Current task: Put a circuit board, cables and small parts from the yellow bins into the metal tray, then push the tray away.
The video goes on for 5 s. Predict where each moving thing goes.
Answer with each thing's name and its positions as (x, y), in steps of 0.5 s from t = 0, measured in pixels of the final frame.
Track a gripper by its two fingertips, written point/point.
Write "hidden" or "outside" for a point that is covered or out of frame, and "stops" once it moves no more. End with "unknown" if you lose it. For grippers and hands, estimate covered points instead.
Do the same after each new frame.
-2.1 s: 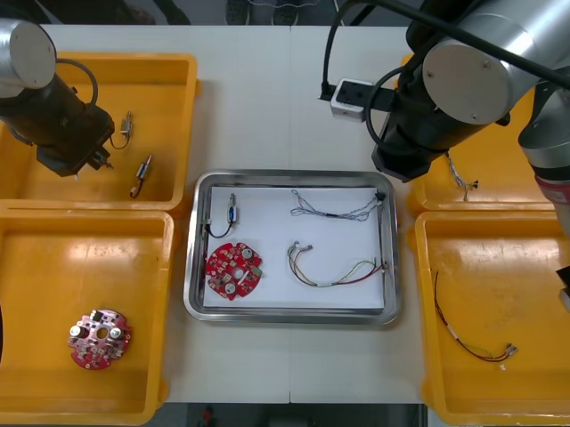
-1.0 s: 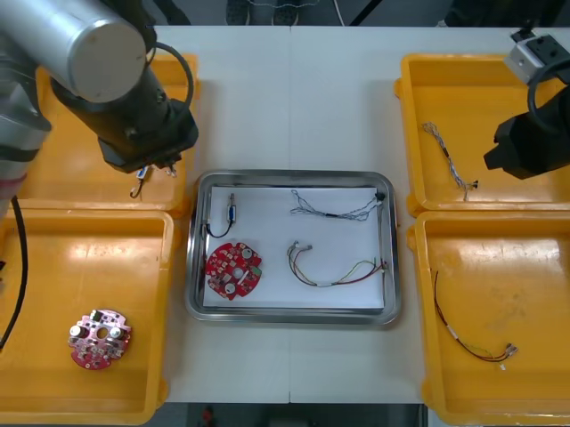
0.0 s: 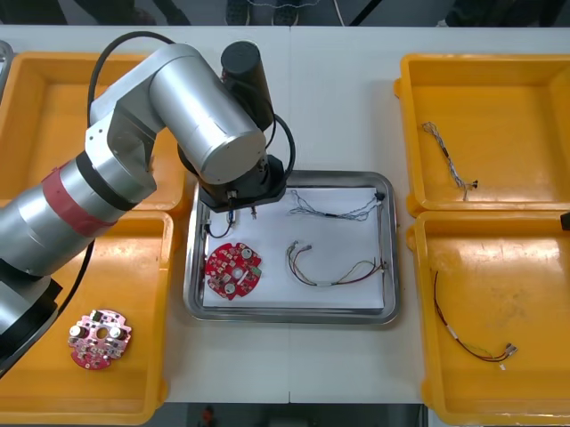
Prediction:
small solenoid with black lead: (252, 202) (256, 213) hidden hidden (254, 214) stops
robot's left gripper: (261, 202)/(251, 204) (265, 216)/(256, 218) (268, 216)/(258, 217) (276, 214)/(249, 218) (274, 208)/(245, 213) (252, 185)/(219, 191) (191, 159)/(157, 167) (115, 162)/(81, 171) (61, 184)/(25, 190) (39, 203)/(3, 208) (37, 211)/outside
robot's right gripper: (563, 225)/outside (565, 234)/outside (564, 235)/outside (563, 236)/outside (564, 239)/outside (555, 238)/outside (486, 215)/(518, 205) (381, 228)/(406, 207) (333, 263)/(348, 233) (302, 298)/(308, 266) (304, 324)/(306, 291)

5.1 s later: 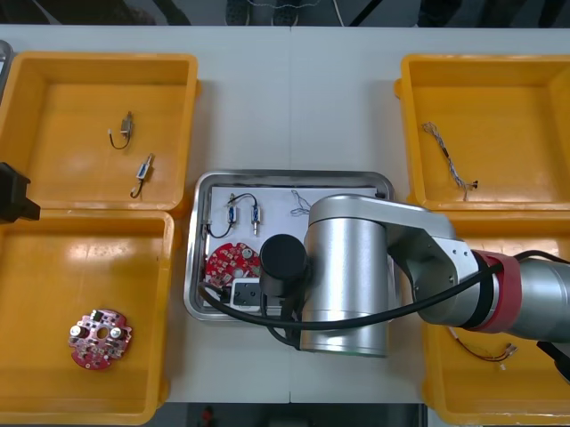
small solenoid with black lead: (254, 214) (254, 214) (254, 213) (255, 211) (255, 205) (252, 186) (255, 164) (256, 143) (260, 123) (265, 102) (257, 86)
metal tray: (292, 246) (292, 246) (292, 245) (293, 243) (292, 238) (289, 217) (290, 194) (291, 170) (293, 149) (296, 129) (293, 109)
round red circuit board: (233, 270) (233, 270) (234, 269) (234, 266) (234, 260) (230, 239) (233, 214) (234, 190) (237, 167) (240, 144) (239, 130)
small solenoid with black lead: (228, 217) (228, 217) (229, 215) (229, 213) (229, 208) (226, 188) (230, 165) (232, 143) (235, 123) (241, 102) (234, 88)
grey twisted cable: (337, 210) (337, 210) (337, 209) (338, 207) (338, 203) (334, 184) (335, 163) (335, 143) (337, 124) (341, 106) (331, 83)
multicoloured cable: hidden (332, 270) (332, 269) (333, 268) (332, 263) (327, 242) (329, 218) (329, 194) (330, 173) (333, 154) (328, 129)
robot's right gripper: (303, 326)/(304, 293) (293, 323)/(295, 292) (296, 328)/(298, 297) (296, 321)/(297, 306) (296, 318)/(297, 308) (290, 292)/(290, 282) (291, 267)/(292, 258) (289, 236)/(290, 228) (292, 210)/(293, 203) (293, 188)/(294, 182) (293, 168)/(293, 162)

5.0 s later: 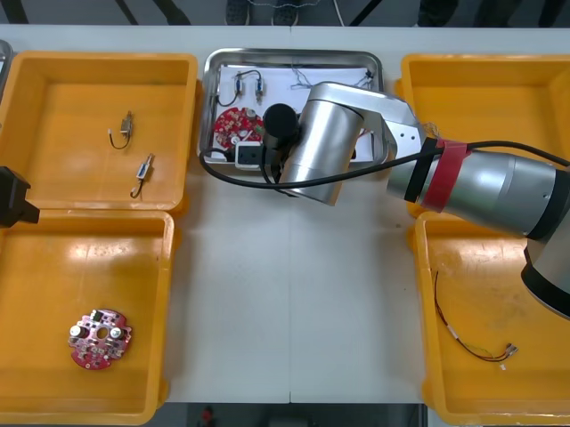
small solenoid with black lead: (257, 86) (263, 72) (262, 69) (261, 65) stops
metal tray: (293, 109) (296, 93) (295, 90) (295, 86) stops
round red circuit board: (239, 130) (244, 114) (244, 111) (245, 108) stops
small solenoid with black lead: (234, 88) (240, 75) (239, 72) (238, 68) stops
grey twisted cable: (331, 83) (334, 69) (333, 66) (333, 62) (332, 60) hidden (332, 60) stops
multicoloured cable: (328, 129) (330, 115) (330, 112) (329, 108) (329, 106) hidden hidden (329, 106) stops
robot's right gripper: (293, 168)/(293, 162) (298, 151)/(298, 144) (298, 141)/(298, 135) (298, 146)/(299, 124) (294, 157)/(297, 130) (300, 176)/(305, 147) (319, 186)/(337, 160) (328, 184)/(355, 169) (410, 190)/(441, 181) (502, 207)/(535, 206) (539, 229)/outside

